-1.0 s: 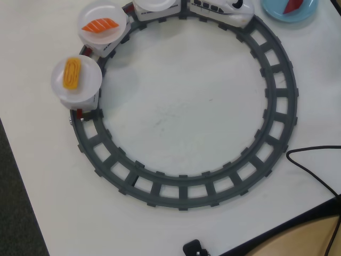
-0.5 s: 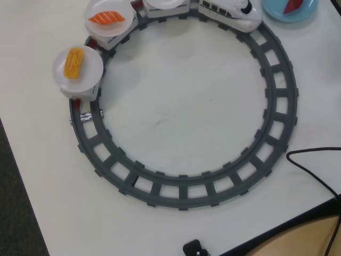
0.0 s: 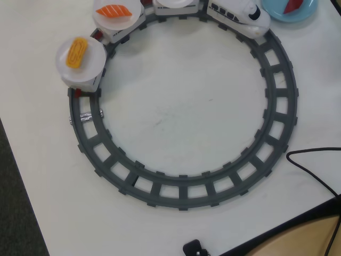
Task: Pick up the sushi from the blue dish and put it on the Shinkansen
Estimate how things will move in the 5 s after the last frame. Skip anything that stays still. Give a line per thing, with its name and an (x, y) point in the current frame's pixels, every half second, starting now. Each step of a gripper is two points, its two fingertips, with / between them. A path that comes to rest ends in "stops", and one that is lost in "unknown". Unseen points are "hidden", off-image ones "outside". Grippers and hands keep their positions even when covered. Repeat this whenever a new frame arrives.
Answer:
red tuna sushi: (294, 4) (294, 4) (294, 4) (294, 4) (294, 4) (294, 4) (294, 4) (296, 4) hidden (268, 21) (273, 21)
white toy Shinkansen locomotive: (239, 14) (248, 19) (254, 25) (261, 30) (266, 37) (272, 44) (276, 53) (280, 62) (283, 73) (286, 83) (287, 93)
white train car with plate: (176, 0) (186, 0) (195, 0) (205, 0) (215, 2) (224, 4) (233, 8) (242, 13) (250, 19) (257, 25) (264, 31)
white train car with plate: (119, 16) (127, 11) (136, 6) (145, 3) (155, 1) (165, 0) (174, 0) (184, 0) (194, 0) (203, 0) (212, 1)
white train car with plate: (82, 64) (86, 55) (90, 46) (96, 38) (103, 31) (110, 23) (117, 17) (126, 12) (134, 7) (143, 3) (153, 1)
orange salmon sushi: (114, 11) (122, 5) (130, 1) (139, 0) hidden hidden hidden hidden hidden (201, 0) (210, 0)
yellow egg sushi: (77, 53) (81, 43) (86, 34) (92, 25) (99, 17) (107, 9) (115, 2) (123, 0) (133, 0) hidden hidden
white robot gripper: outside outside outside outside outside outside (283, 0)/(304, 7) (289, 3)/(302, 8) outside (261, 23)/(273, 22) (267, 22)/(279, 23)

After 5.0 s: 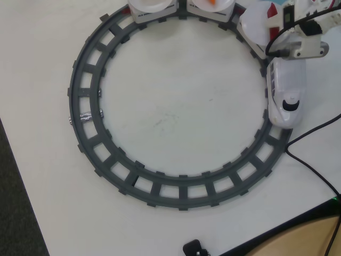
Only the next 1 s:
red tuna sushi: (273, 21) (276, 30) (280, 38)
white toy Shinkansen locomotive: (287, 93) (286, 102) (285, 111)
white train car with plate: (264, 31) (269, 38) (274, 45)
white train car with plate: (212, 1) (221, 4) (230, 7)
white train car with plate: (153, 1) (162, 0) (171, 0)
orange salmon sushi: (210, 0) (219, 0) (227, 0)
white robot gripper: (267, 22)/(279, 23) (262, 17)/(283, 25) (257, 12)/(287, 27)

